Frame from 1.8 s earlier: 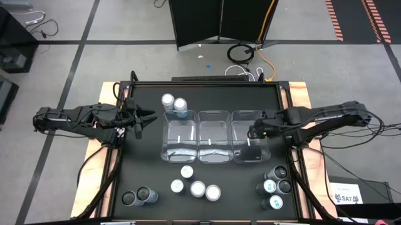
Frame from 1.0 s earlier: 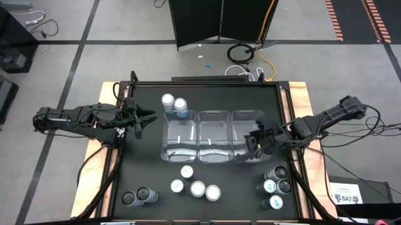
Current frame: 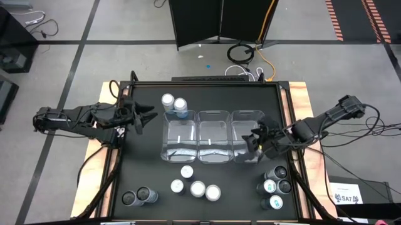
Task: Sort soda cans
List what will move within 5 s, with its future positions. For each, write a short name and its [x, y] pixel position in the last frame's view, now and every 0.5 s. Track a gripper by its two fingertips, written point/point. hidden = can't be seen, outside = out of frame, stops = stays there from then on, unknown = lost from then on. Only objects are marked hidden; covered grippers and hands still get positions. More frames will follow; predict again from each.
robot's left gripper: [155, 108]/[158, 114] [153, 103]/[159, 113] [150, 89]/[157, 96] [150, 60]/[162, 69] [160, 77]/[169, 84] [162, 81]/[170, 88] [156, 87]/[166, 93] [162, 91]/[171, 96] [163, 97]/[172, 103] [163, 99]/[172, 105] [162, 97]/[170, 102]
robot's right gripper: [242, 136]/[251, 130] [236, 126]/[248, 120] [236, 125]/[248, 120] [235, 127]/[247, 123] [232, 138]/[244, 133] [230, 139]/[243, 134] [230, 140]/[243, 135] [230, 141]/[242, 135] stops

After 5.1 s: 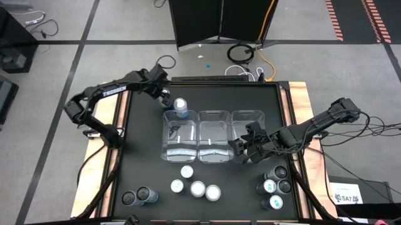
blue and white soda can: [165, 98] [159, 96] [167, 116] [171, 124] stops
robot's left gripper: [160, 94]/[169, 100] [154, 94]/[163, 98] [161, 113]/[170, 118] [166, 120]/[176, 127] [166, 125]/[176, 130] [166, 124]/[176, 129] [165, 120]/[176, 125] [165, 119]/[176, 124] [165, 120]/[176, 125] [165, 121]/[176, 127] [164, 124]/[177, 130]
robot's right gripper: [228, 142]/[240, 137] [228, 142]/[240, 136] [229, 146]/[240, 138] [230, 150]/[241, 143] stops

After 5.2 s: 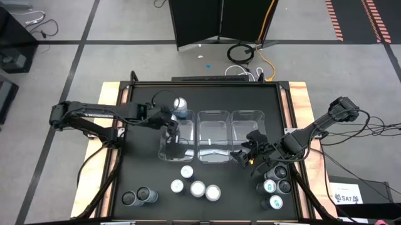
blue and white soda can: [181, 108] [181, 108] [181, 108] [181, 108] [181, 108] [181, 108] [181, 108] [180, 107] [178, 104] [181, 111] [184, 120]
robot's left gripper: [163, 121]/[176, 126] [177, 100]/[186, 109] [180, 85]/[190, 92] [173, 88]/[185, 92] [174, 97]/[186, 102] [174, 102]/[186, 107] [176, 104]/[186, 108] [178, 98]/[188, 102] [174, 97]/[184, 101] [177, 114]/[188, 119] [181, 119]/[192, 124]
robot's right gripper: [230, 153]/[241, 145] [230, 153]/[241, 144] [230, 149]/[241, 142] [229, 144]/[240, 138] [228, 144]/[240, 138] [229, 144]/[240, 138] [229, 145]/[240, 138] [229, 145]/[240, 138] [229, 146]/[240, 137] [229, 149]/[240, 140] [230, 153]/[240, 144]

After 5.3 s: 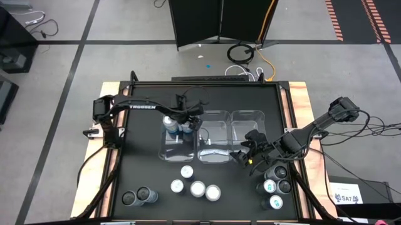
robot's left gripper: [182, 119]/[192, 125] [183, 119]/[193, 124] [183, 120]/[193, 125] [183, 121]/[193, 126] [182, 119]/[193, 124] [183, 118]/[194, 124] [182, 118]/[195, 124] [180, 114]/[194, 121] [184, 131]/[195, 144] [181, 149]/[187, 166] [155, 152]/[162, 167]
robot's right gripper: [230, 153]/[240, 144] [230, 155]/[240, 145] [230, 155]/[240, 145] [230, 155]/[240, 145] [230, 155]/[240, 145] [230, 155]/[240, 145] [230, 155]/[239, 145] [230, 155]/[239, 145] [229, 155]/[239, 145] [227, 156]/[238, 150] [221, 156]/[230, 152]

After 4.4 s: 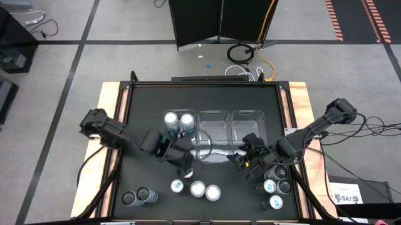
robot's left gripper: [182, 146]/[190, 162] [158, 150]/[165, 166] [155, 161]/[158, 176] [156, 161]/[158, 176] [156, 160]/[159, 175] [156, 160]/[159, 175] stops
robot's right gripper: [227, 156]/[238, 148] [222, 156]/[231, 152] [218, 160]/[230, 153] [236, 165]/[253, 160] [250, 173]/[268, 166] [268, 165]/[287, 163] [275, 171]/[294, 169] [273, 174]/[292, 171] [272, 174]/[289, 172] [274, 175]/[286, 174] [274, 175]/[285, 173]

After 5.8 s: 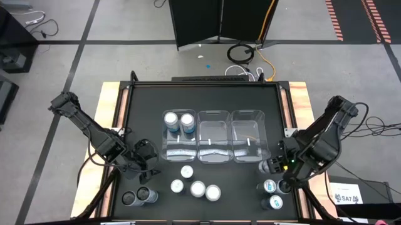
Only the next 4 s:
silver can with black top: [271, 166] [252, 142] [231, 128] [219, 125] [208, 124] [205, 123] stops
robot's left gripper: [157, 157]/[161, 172] [159, 158]/[162, 173] [162, 154]/[166, 168] [158, 135]/[162, 150] [147, 127]/[151, 142] stops
robot's right gripper: [274, 165]/[285, 163] [259, 143]/[267, 139] [237, 130]/[245, 123] [213, 122]/[222, 116] [206, 125]/[215, 119] [205, 118]/[215, 113] [203, 120]/[213, 114] [202, 121]/[213, 115] [204, 119]/[215, 112]

